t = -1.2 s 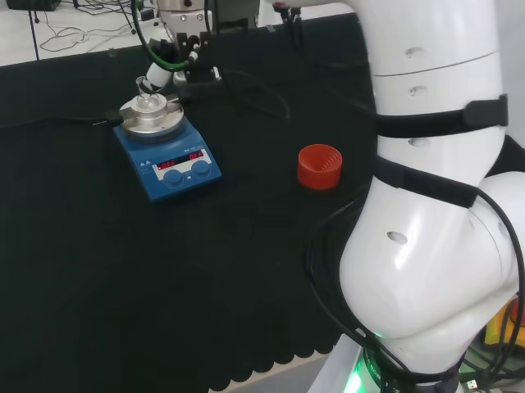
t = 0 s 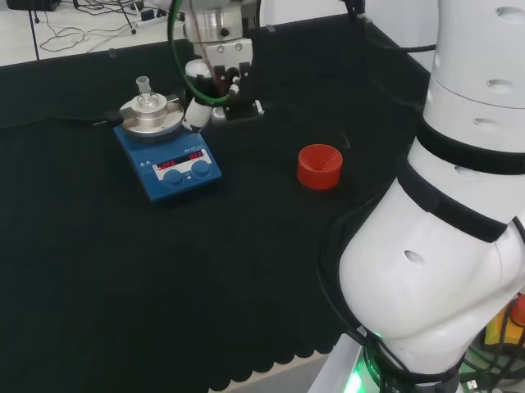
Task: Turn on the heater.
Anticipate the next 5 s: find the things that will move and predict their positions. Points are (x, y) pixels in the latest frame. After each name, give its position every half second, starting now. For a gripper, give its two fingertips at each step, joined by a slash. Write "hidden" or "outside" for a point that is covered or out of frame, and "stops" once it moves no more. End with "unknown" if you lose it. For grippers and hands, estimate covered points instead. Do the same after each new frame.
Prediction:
robot gripper: (191, 129)/(219, 120) (191, 140)/(218, 129) (191, 151)/(217, 138) (190, 163)/(214, 147) (187, 172)/(212, 155) (188, 176)/(212, 159) (189, 179)/(213, 162) (193, 183)/(216, 166) (193, 186)/(216, 168) stops

